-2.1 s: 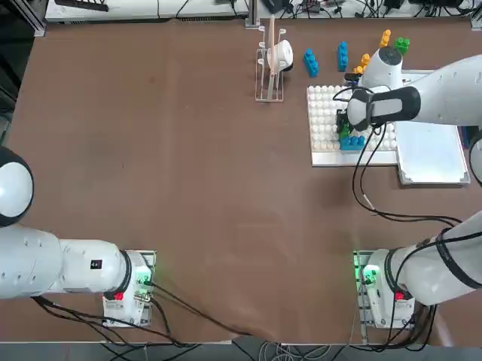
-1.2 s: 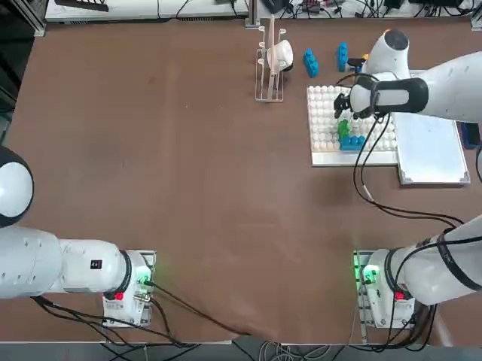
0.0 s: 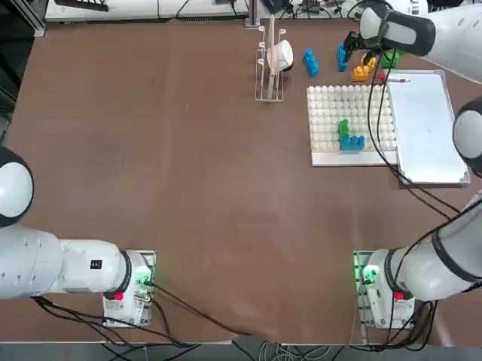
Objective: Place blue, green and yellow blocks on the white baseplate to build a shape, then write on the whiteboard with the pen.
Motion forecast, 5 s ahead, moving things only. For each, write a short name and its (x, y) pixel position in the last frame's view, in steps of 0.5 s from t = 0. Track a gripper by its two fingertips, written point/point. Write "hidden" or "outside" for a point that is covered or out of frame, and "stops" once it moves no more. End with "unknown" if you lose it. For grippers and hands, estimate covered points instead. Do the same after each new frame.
right gripper: (345, 62)/(365, 63) (343, 53)/(361, 55) (341, 51)/(360, 52) (339, 51)/(357, 52) (336, 53)/(353, 55) (335, 57)/(351, 58) (336, 57)/(350, 58) (338, 55)/(349, 56) (339, 49)/(350, 50) (343, 53)/(354, 55) (346, 57)/(357, 60)

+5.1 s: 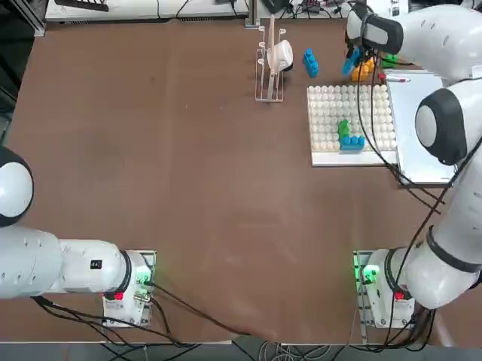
blue block: (351, 61) (351, 71) (352, 81) (352, 85) (350, 89) (349, 94) (349, 99) (349, 104) (349, 109) (350, 113) (349, 114)
right gripper: (347, 58)/(358, 61) (349, 67)/(358, 73) (351, 77)/(358, 85) (351, 80)/(359, 89) (351, 85)/(357, 95) (352, 89)/(355, 100) (352, 95)/(354, 105) (352, 100)/(354, 111) (352, 106)/(354, 117) (353, 109)/(355, 120) (352, 110)/(354, 122)

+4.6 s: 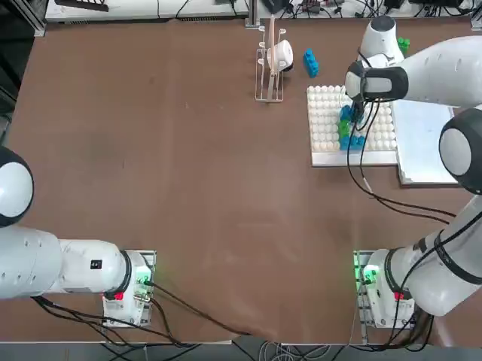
right gripper: (353, 110)/(355, 121) (352, 111)/(353, 122) (352, 112)/(354, 123) (352, 113)/(354, 124) (352, 114)/(353, 124) (351, 114)/(352, 125) (350, 115)/(352, 125) (350, 114)/(352, 126) (353, 105)/(356, 120) (357, 94)/(361, 112) (362, 76)/(369, 95)

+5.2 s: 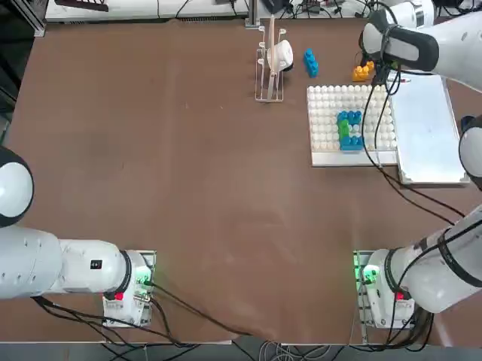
right gripper: (364, 66)/(374, 86) (360, 53)/(372, 67) (364, 56)/(374, 71) (362, 58)/(373, 74) (361, 59)/(372, 75) (359, 62)/(370, 78) (358, 64)/(369, 78) (359, 65)/(368, 75) stops

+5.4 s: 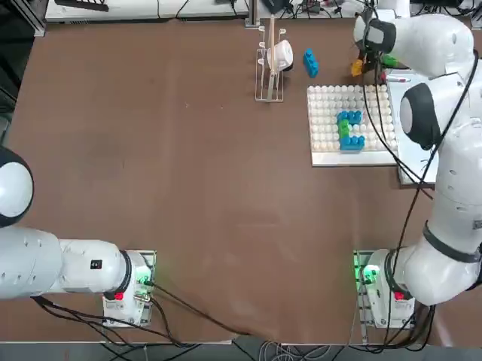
yellow block: (362, 64) (361, 64) (358, 68) (357, 81) (358, 98) stops
right gripper: (359, 60)/(367, 70) (355, 60)/(366, 67) (352, 66)/(364, 71) (351, 80)/(363, 84) (352, 97)/(364, 99) (352, 99)/(364, 101) stops

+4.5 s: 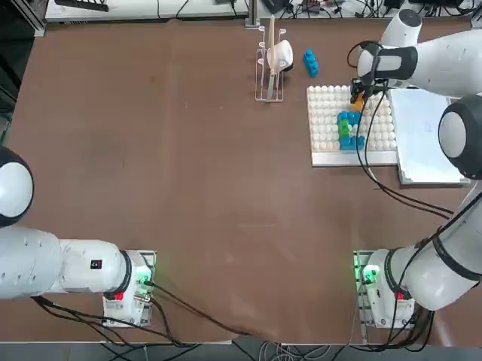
right gripper: (352, 102)/(364, 103) (352, 102)/(364, 103) (351, 102)/(363, 103) (351, 101)/(363, 102) (350, 102)/(362, 103) (349, 103)/(361, 104) (349, 104)/(361, 104) (348, 104)/(361, 105) (347, 102)/(362, 103) (345, 91)/(364, 93) (345, 77)/(364, 77)

